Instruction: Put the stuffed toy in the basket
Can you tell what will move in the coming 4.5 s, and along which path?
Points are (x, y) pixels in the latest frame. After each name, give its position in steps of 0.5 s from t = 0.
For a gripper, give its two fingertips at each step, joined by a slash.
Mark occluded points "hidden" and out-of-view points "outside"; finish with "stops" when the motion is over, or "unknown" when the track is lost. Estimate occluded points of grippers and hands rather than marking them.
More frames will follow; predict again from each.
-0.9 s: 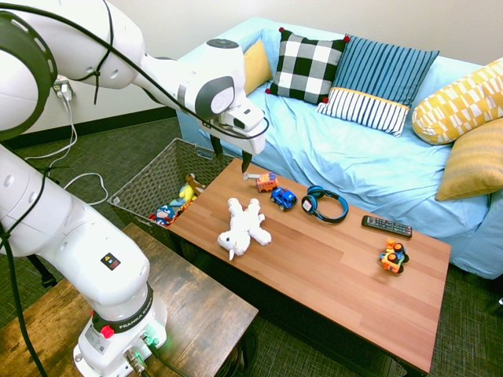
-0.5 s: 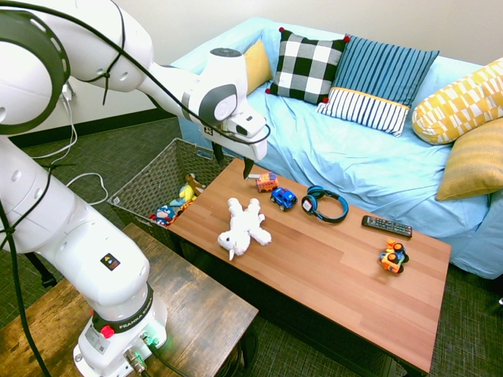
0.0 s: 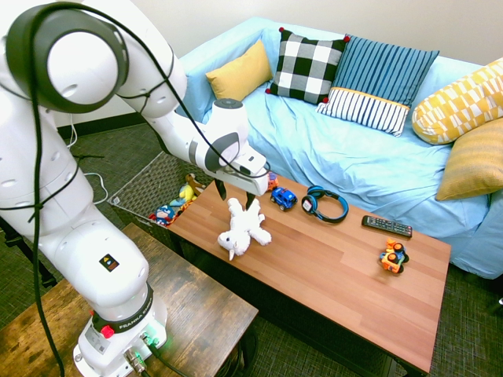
white stuffed unicorn: (244, 228) (244, 228) (244, 228) (243, 227) (242, 227) (235, 213) (214, 170) (188, 136) (170, 142) (168, 152)
gripper: (248, 208)/(226, 198) (250, 228)/(229, 218) (249, 226)/(230, 216) (249, 229)/(231, 218) (247, 228)/(234, 221) (243, 219)/(236, 215) (227, 167)/(220, 164) (185, 127)/(181, 126) (171, 139)/(168, 137) (169, 150)/(166, 148)

